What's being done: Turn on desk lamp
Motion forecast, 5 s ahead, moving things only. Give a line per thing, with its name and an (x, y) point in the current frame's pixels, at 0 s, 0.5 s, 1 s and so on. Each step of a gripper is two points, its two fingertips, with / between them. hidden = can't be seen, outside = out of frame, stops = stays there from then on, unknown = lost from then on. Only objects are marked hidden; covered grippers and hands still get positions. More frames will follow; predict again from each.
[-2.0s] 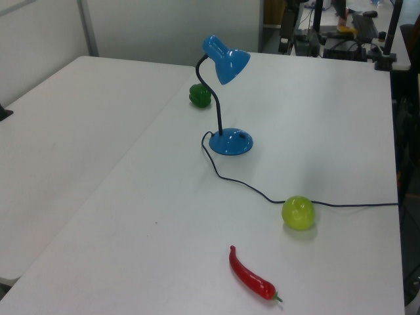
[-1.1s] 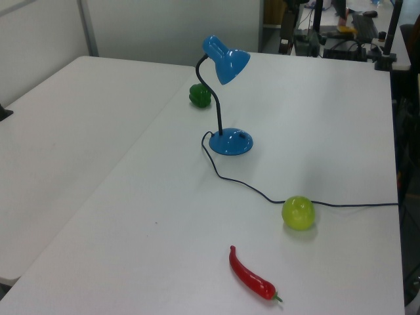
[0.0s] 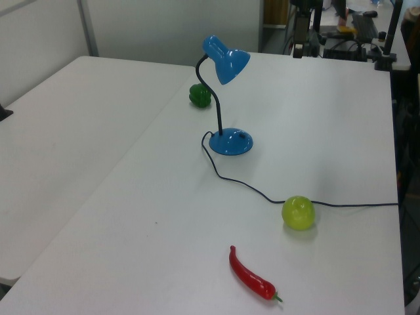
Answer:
gripper: (299, 46)/(296, 57) (299, 47)/(297, 58) (298, 53)/(297, 59) (298, 57)/(298, 57) (304, 67)/(304, 67) (297, 90)/(297, 90) (278, 113)/(278, 113) (263, 121)/(263, 121) (252, 122)/(252, 122) (248, 129)/(248, 129) (242, 132)/(242, 132)

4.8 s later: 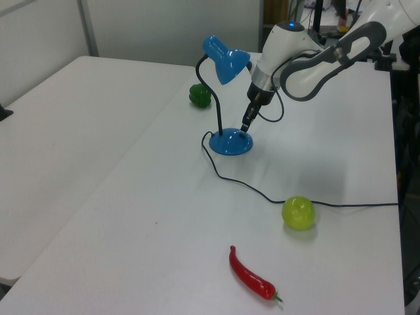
gripper: (243, 130)/(243, 131) (242, 134)/(242, 134) (242, 134)/(242, 134) (238, 132)/(238, 132) (238, 132)/(238, 133) (238, 132)/(238, 133) (238, 133)/(238, 133) (244, 133)/(244, 133) (264, 123)/(264, 123) (303, 95)/(300, 101) (319, 49)/(310, 58)

